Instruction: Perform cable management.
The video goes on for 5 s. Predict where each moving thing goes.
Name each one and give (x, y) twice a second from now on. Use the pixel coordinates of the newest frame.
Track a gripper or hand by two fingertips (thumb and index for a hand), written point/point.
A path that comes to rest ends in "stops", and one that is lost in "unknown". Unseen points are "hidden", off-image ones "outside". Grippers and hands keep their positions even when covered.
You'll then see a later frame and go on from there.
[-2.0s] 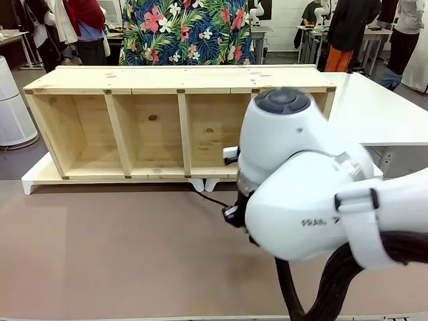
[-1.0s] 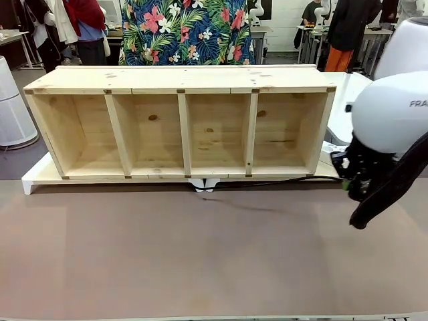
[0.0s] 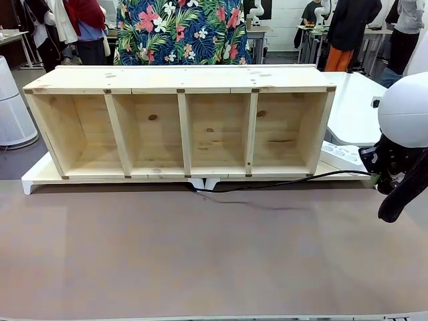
black power cable with plug: (296, 181) (296, 181) (297, 173) (297, 154) (296, 144) (295, 145) (295, 149) stops
robot's right gripper: (382, 182)/(374, 182) (381, 182)/(374, 182) (383, 175)/(376, 175) (386, 133)/(379, 133) (388, 117)/(381, 118) (374, 110)/(368, 111) (361, 109)/(355, 110) stops

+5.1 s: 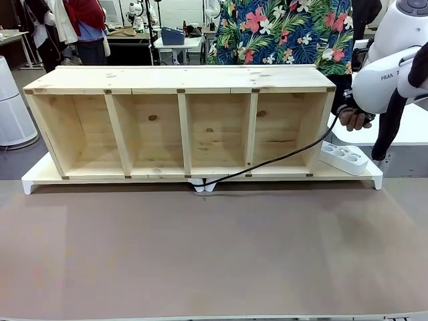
black power cable with plug: (296, 152) (296, 161) (302, 176) (302, 176) (301, 175) (301, 168) (316, 178) (338, 195) (332, 219) (307, 238) (304, 236)
human hand: (372, 115)/(367, 127) (372, 115)/(367, 126) (372, 116)/(370, 129) (370, 114)/(369, 123) (368, 113)/(368, 119) (366, 118)/(368, 128) (382, 125)/(382, 138) (412, 124)/(410, 138) (418, 115)/(424, 130) outside outside
robot's right gripper: (362, 111)/(356, 112) (365, 111)/(352, 112) (375, 109)/(346, 112) (375, 108)/(343, 111) stops

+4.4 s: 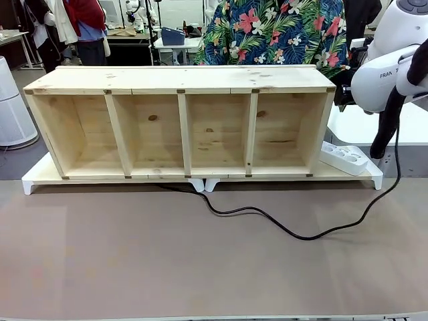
human hand: outside outside (328, 137)/(340, 142) (326, 140)/(338, 144) (325, 142)/(339, 146) (325, 143)/(339, 147) (324, 144)/(339, 149) (324, 144)/(338, 150) (325, 138)/(336, 144) outside outside

